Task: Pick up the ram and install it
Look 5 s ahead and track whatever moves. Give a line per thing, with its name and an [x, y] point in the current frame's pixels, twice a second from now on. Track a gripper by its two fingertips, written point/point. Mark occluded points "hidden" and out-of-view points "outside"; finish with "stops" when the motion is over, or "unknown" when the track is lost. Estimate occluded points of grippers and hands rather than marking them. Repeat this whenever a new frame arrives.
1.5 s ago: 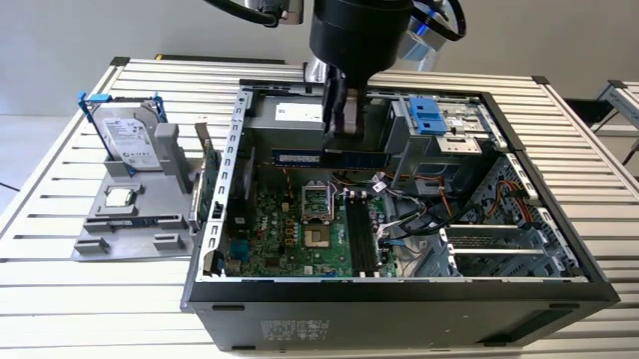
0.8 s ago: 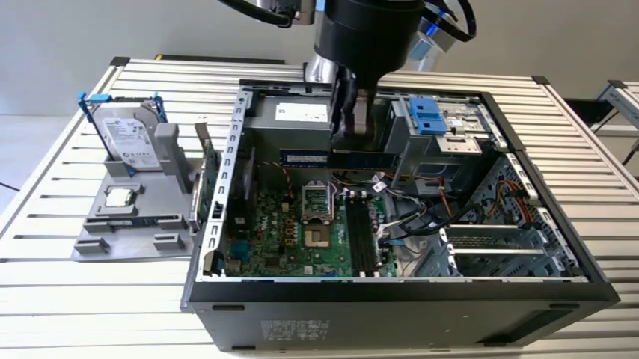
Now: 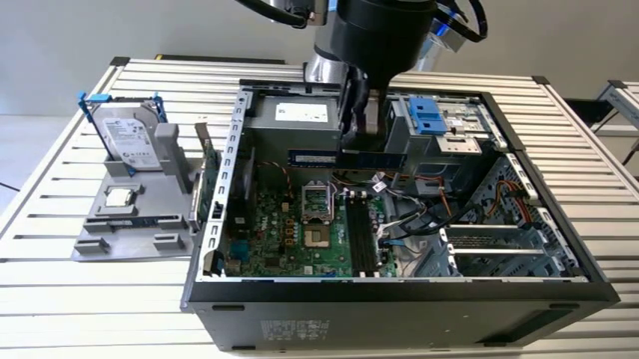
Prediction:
blue RAM stick: [346, 160] [352, 160] [357, 160] [362, 161] [368, 161] [373, 161] [378, 161] [383, 161] [389, 161] [393, 161] [395, 161]
gripper: [345, 160]/[345, 160] [350, 160]/[350, 160] [355, 160]/[355, 160] [361, 160]/[361, 160] [366, 161]/[366, 161] [371, 161]/[371, 161] [377, 161]/[377, 161] [381, 161]/[381, 161] [386, 161]/[386, 161] [391, 161]/[391, 161] [393, 161]/[393, 161]

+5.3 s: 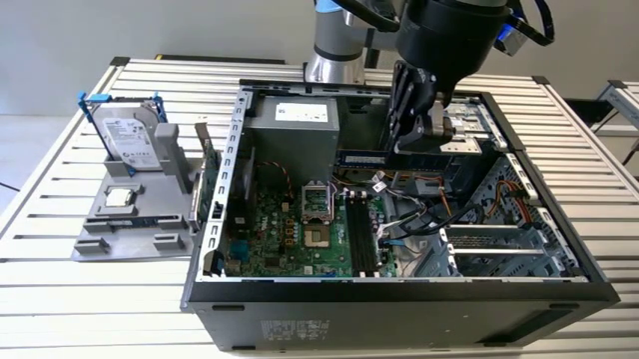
blue RAM stick: [396, 161] [399, 161] [401, 161] [403, 161] [406, 161] [409, 161] stops
gripper: [393, 161]/[393, 161] [394, 161]/[394, 161] [396, 161]/[396, 161] [400, 161]/[400, 161] [403, 161]/[403, 161] [405, 161]/[405, 161] stops

